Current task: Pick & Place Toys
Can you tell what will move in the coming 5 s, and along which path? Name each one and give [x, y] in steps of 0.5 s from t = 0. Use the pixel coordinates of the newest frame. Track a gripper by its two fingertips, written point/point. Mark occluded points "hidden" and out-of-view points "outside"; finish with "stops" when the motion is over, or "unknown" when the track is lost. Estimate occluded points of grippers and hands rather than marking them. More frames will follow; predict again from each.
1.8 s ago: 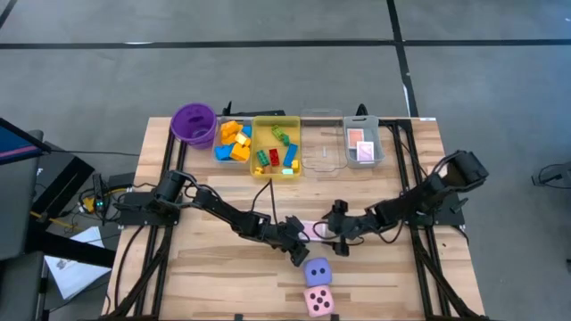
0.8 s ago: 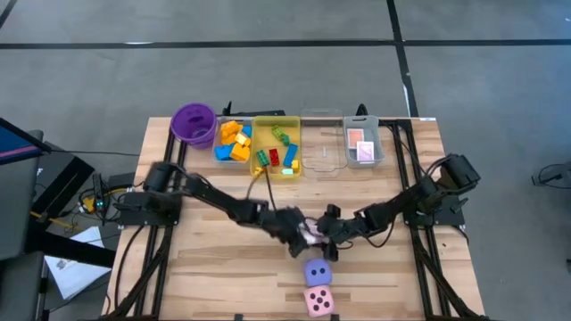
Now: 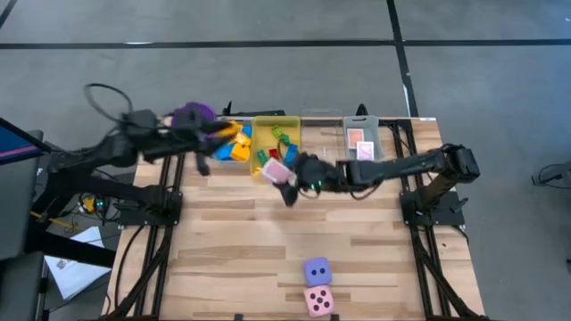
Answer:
pink card deck: [278, 173] [285, 127] hidden hidden hidden [368, 152] hidden [368, 152] stops
robot's left gripper: [238, 128]/[240, 137] [219, 115]/[222, 124] [258, 116]/[263, 124] [269, 115]/[275, 123] [266, 114]/[271, 122] [266, 116]/[271, 123] [276, 151]/[277, 158] [289, 213]/[286, 221] [311, 282]/[311, 282] outside outside
robot's right gripper: [274, 186]/[285, 173] [278, 136]/[292, 129] [327, 133]/[344, 127] [351, 124]/[369, 120] [358, 145]/[376, 141] [353, 147]/[374, 140] [319, 168]/[337, 156] [322, 231]/[337, 222] [347, 269]/[357, 253] [353, 274]/[364, 258] [354, 274]/[364, 258]

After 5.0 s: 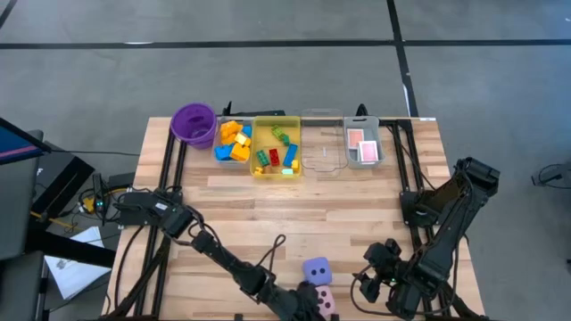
pink die: [320, 300] [322, 290] [316, 248] [309, 215] [304, 214] stops
purple die: [318, 272] [318, 263] [303, 225] [290, 195] stops
robot's left gripper: outside [326, 302]/[326, 302] [334, 266]/[334, 266] [315, 220]/[315, 220] [317, 206]/[317, 206] [296, 174]/[296, 174] [297, 199]/[300, 203] [283, 208]/[294, 218] [285, 206]/[297, 216] [285, 199]/[298, 210] [286, 200]/[298, 209]
robot's right gripper: [354, 274]/[364, 258] [355, 269]/[365, 252] [352, 266]/[363, 250] [353, 267]/[363, 249] [346, 249]/[357, 232] [343, 226]/[350, 218] [336, 225]/[338, 208] [332, 222]/[336, 200] [328, 220]/[334, 202] [322, 230]/[326, 210] [312, 238]/[312, 216]

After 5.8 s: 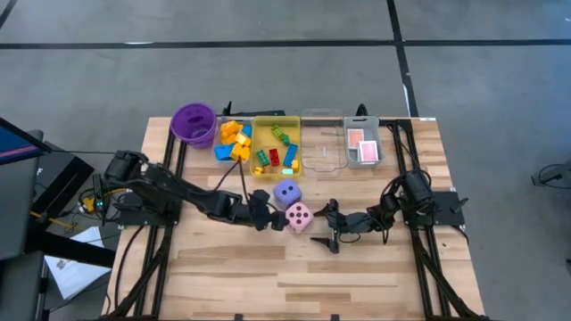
robot's left gripper: [276, 217]/[290, 220] [284, 226]/[298, 224] [286, 233]/[299, 232] [288, 234]/[301, 232] [289, 238]/[301, 237] [290, 231]/[302, 229] [290, 226]/[302, 223] [290, 225]/[302, 223] [290, 225]/[302, 223] [293, 237]/[305, 236] [301, 251]/[309, 248]
robot's right gripper: [310, 237]/[311, 215] [310, 236]/[311, 214] [310, 236]/[311, 215] [303, 237]/[305, 215] [299, 241]/[301, 219] [299, 240]/[301, 217] [297, 233]/[302, 212] [297, 232]/[302, 213] [295, 228]/[300, 210] [296, 234]/[300, 216] [298, 241]/[301, 222]

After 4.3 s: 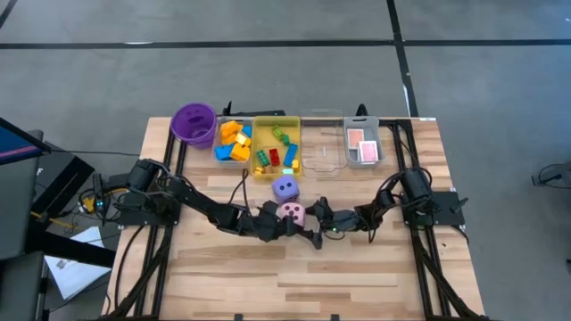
pink die: [291, 217] [294, 224] [304, 196] [315, 169] [320, 148] [325, 128] [324, 135] [324, 143] [324, 147] stops
robot's left gripper: [292, 228]/[304, 225] [297, 244]/[307, 242] [304, 262]/[307, 257] [299, 257]/[290, 256] [297, 224]/[288, 235] [296, 223]/[290, 234] [296, 223]/[290, 233] [297, 218]/[292, 227] [284, 197]/[293, 206] [274, 181]/[286, 187] [279, 185]/[291, 191]
robot's right gripper: [295, 231]/[300, 213] [297, 239]/[300, 220] [299, 236]/[302, 216] [313, 187]/[324, 170] [335, 145]/[352, 138] [321, 140]/[339, 131] [315, 148]/[332, 137] [311, 161]/[324, 146] [313, 207]/[321, 190] [309, 223]/[313, 199] [309, 225]/[312, 201]

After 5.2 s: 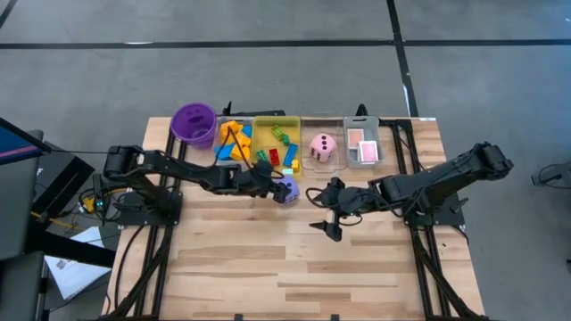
purple die: [285, 190] [285, 195] [274, 213] stops
robot's left gripper: [278, 185]/[291, 190] [279, 201]/[291, 208] [282, 228]/[291, 238] [297, 216]/[303, 223] stops
robot's right gripper: [310, 225]/[313, 201] [310, 226]/[313, 202] [310, 226]/[313, 202] [309, 225]/[315, 204] [321, 226]/[326, 204] [325, 229]/[326, 204] [331, 216]/[334, 192] [333, 215]/[334, 197] stops

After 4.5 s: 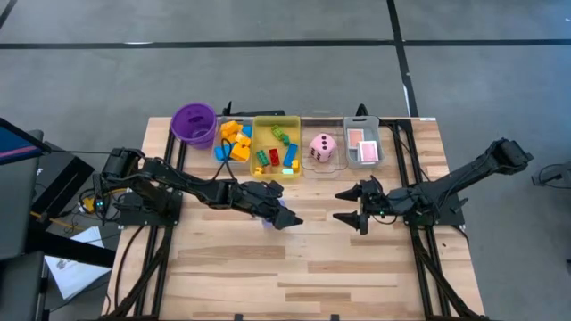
robot's left gripper: [296, 215]/[303, 222] [296, 215]/[303, 222] [296, 215]/[303, 222] [296, 210]/[304, 217] [291, 211]/[300, 220] [289, 211]/[297, 222] [289, 212]/[297, 221] [289, 211]/[297, 221] [290, 208]/[299, 218] [290, 205]/[297, 219] [274, 190]/[281, 207]
robot's right gripper: [333, 215]/[335, 197] [333, 216]/[335, 197] [331, 206]/[335, 188] [318, 215]/[322, 194] [302, 224]/[305, 202] [289, 223]/[293, 200] [299, 228]/[301, 206] [299, 235]/[300, 214] [297, 237]/[297, 216] [293, 231]/[294, 210] [292, 221]/[294, 200]

